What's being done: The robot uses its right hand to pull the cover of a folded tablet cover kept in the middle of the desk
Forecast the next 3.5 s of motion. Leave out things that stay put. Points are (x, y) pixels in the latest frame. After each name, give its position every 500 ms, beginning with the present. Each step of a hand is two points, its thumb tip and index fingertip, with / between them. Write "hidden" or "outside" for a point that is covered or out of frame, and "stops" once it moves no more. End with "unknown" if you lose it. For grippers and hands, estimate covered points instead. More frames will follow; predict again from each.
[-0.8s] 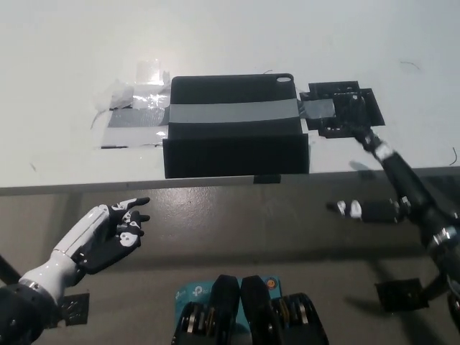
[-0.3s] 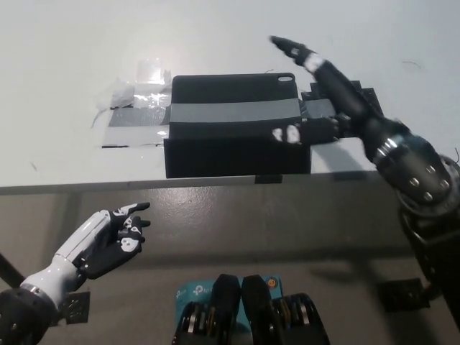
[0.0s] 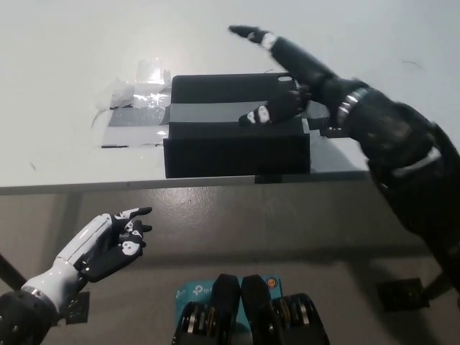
black tablet cover: (236, 127) (236, 127) (236, 127) (236, 127) (236, 127) (237, 132) (237, 137) (236, 139)
left robot hand: (137, 221)/(152, 209) (139, 221)/(153, 209) (140, 217)/(153, 203) (140, 211)/(153, 197) (141, 197)/(155, 183) (141, 195)/(154, 182) (140, 197)/(154, 185) (141, 198)/(155, 186)
right robot hand: (239, 121)/(229, 28) (265, 159)/(235, 83) (258, 191)/(223, 126) (267, 198)/(233, 137) (262, 192)/(238, 134) (261, 235)/(239, 172) (266, 276)/(247, 207) (272, 287)/(257, 216)

